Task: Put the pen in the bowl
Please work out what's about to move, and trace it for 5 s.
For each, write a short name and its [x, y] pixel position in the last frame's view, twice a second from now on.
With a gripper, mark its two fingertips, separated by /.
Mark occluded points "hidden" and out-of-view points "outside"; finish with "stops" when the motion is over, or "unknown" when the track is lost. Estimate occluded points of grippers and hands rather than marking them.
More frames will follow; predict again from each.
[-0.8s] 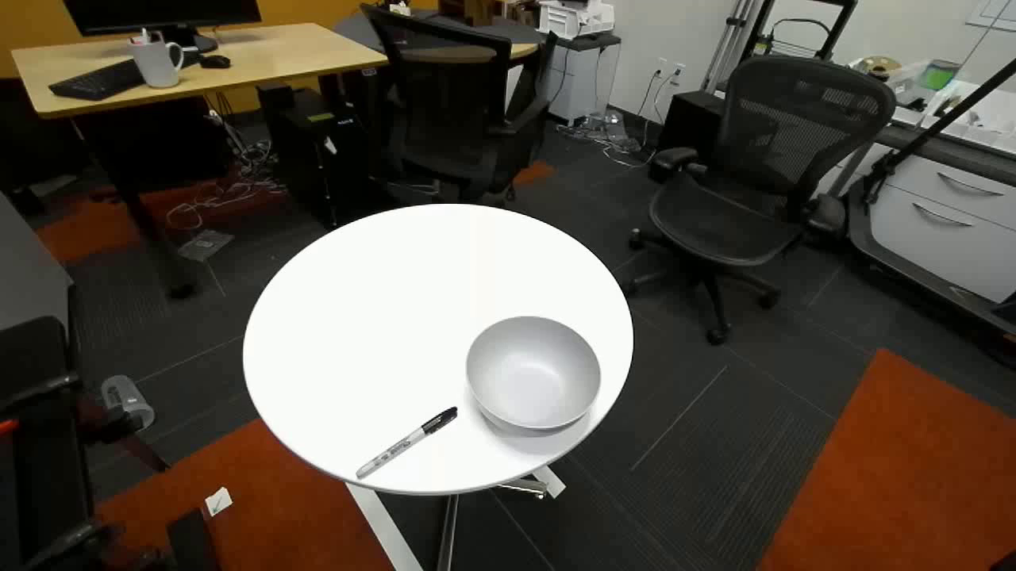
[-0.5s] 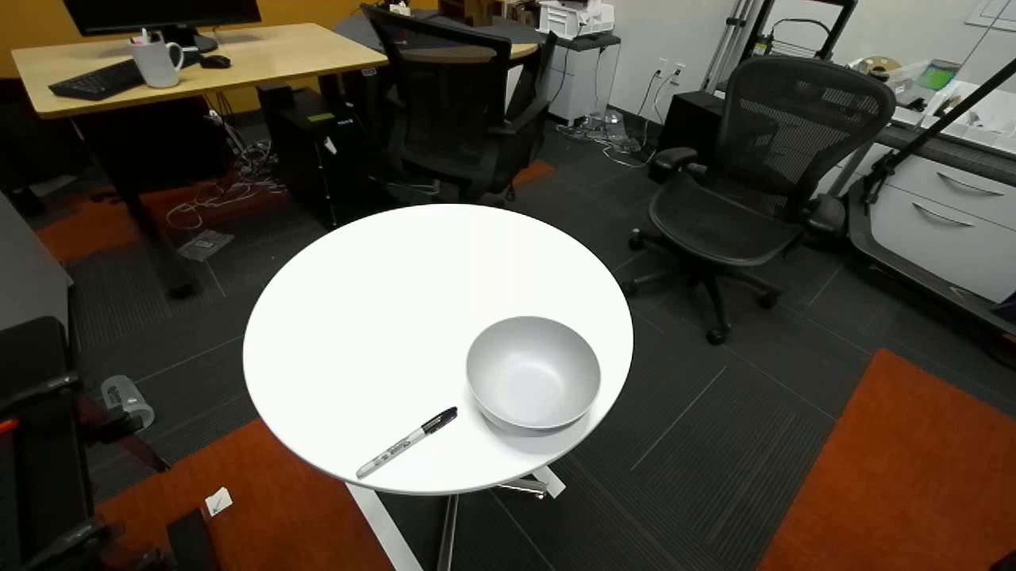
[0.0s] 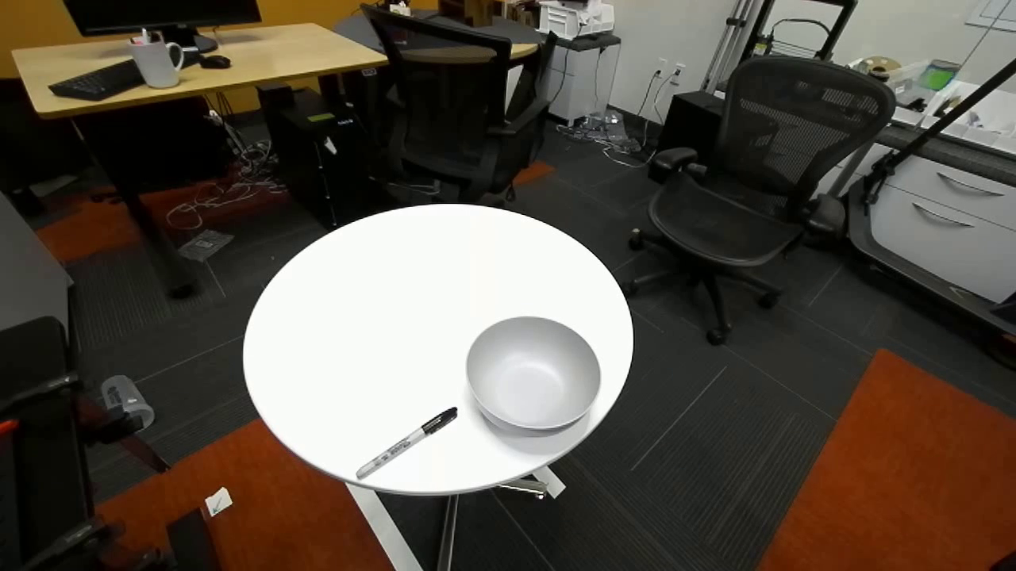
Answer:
gripper: outside [149, 142]/[119, 118] [283, 289]/[252, 245] [358, 379]/[332, 324] [374, 408]/[351, 351] [388, 409]/[361, 354] [412, 437]/[380, 384] [444, 462]/[406, 412] [458, 469]/[417, 423] [450, 455]/[431, 434] [445, 439]/[438, 432]

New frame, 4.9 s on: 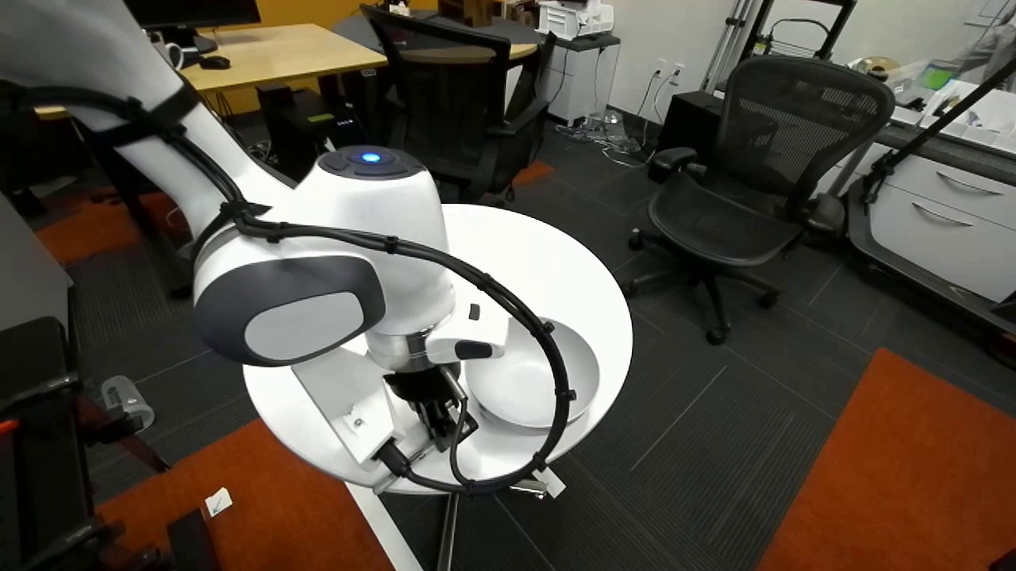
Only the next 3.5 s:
black-capped marker pen: [421, 454] [428, 382] [435, 311] [484, 322] [533, 333] [530, 353] [526, 372] [524, 385]
gripper: [447, 444]/[440, 437] [424, 361]/[417, 356] [460, 297]/[453, 292] [533, 293]/[525, 288] [565, 320]/[557, 313] [572, 350]/[555, 334] [589, 356]/[547, 316] unknown

